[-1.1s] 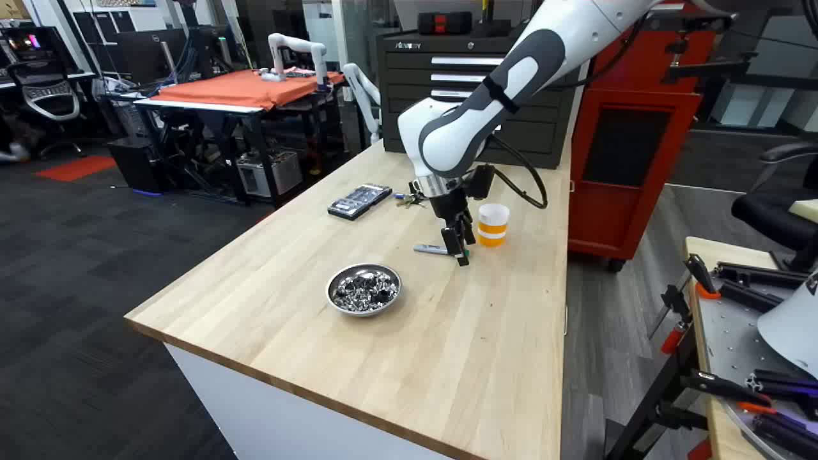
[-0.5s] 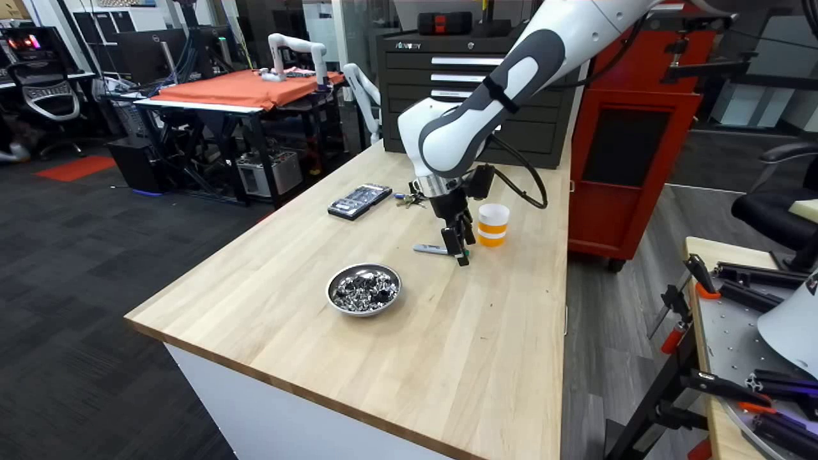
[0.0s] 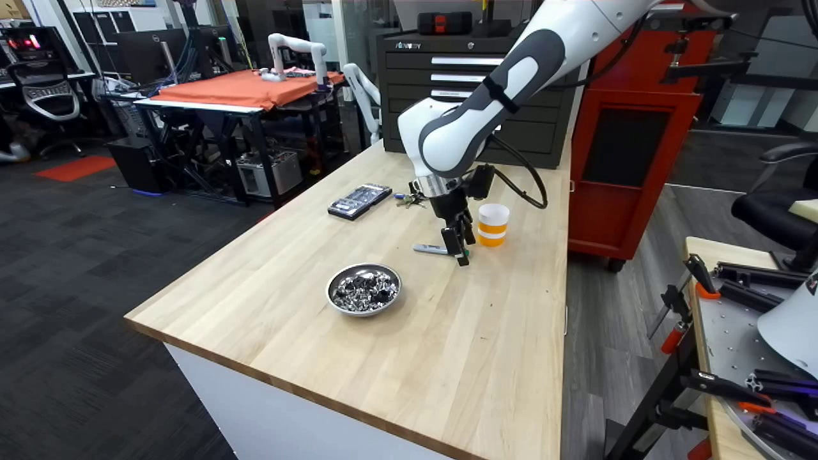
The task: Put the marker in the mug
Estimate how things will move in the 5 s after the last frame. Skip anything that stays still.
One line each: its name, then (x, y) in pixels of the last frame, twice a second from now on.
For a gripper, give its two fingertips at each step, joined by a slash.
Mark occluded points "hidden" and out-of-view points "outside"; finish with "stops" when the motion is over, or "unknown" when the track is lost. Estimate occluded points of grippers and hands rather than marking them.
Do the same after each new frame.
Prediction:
gripper: (471, 243)/(465, 263) (466, 238)/(461, 258) (452, 221)/(446, 241) (453, 231)/(444, 252) (457, 235)/(448, 256) (455, 240)/(446, 262) (453, 248)/(448, 261) (450, 245)/(449, 247) (455, 243)/(452, 251) (460, 238)/(454, 257) (463, 245)/(458, 260)

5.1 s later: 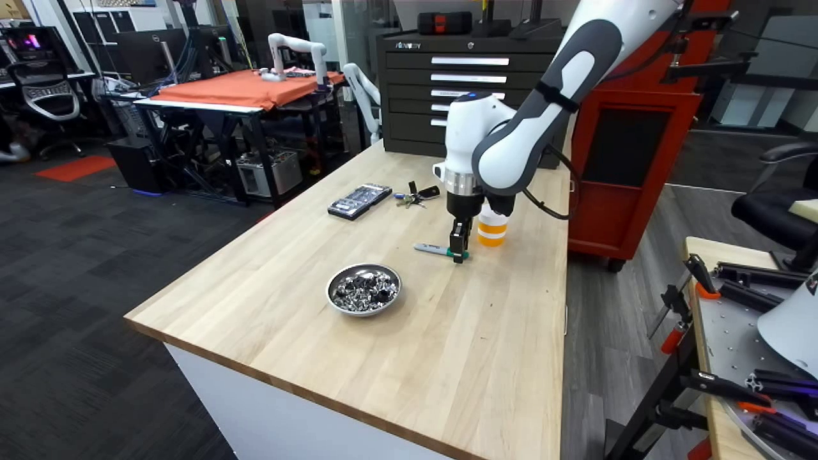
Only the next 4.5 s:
gray marker with green cap: (441, 252) (439, 240) (437, 229) (439, 215) (462, 189) (488, 185) (509, 186) (517, 192) (517, 201) (508, 208)
gripper: (463, 248)/(458, 261) (461, 254)/(459, 259) (455, 240)/(454, 245) (462, 214)/(461, 220) (485, 184)/(485, 189) (514, 172)/(514, 176) (532, 173)/(533, 177) (540, 176)/(541, 180) (537, 186)/(538, 190) (526, 192)/(528, 197)

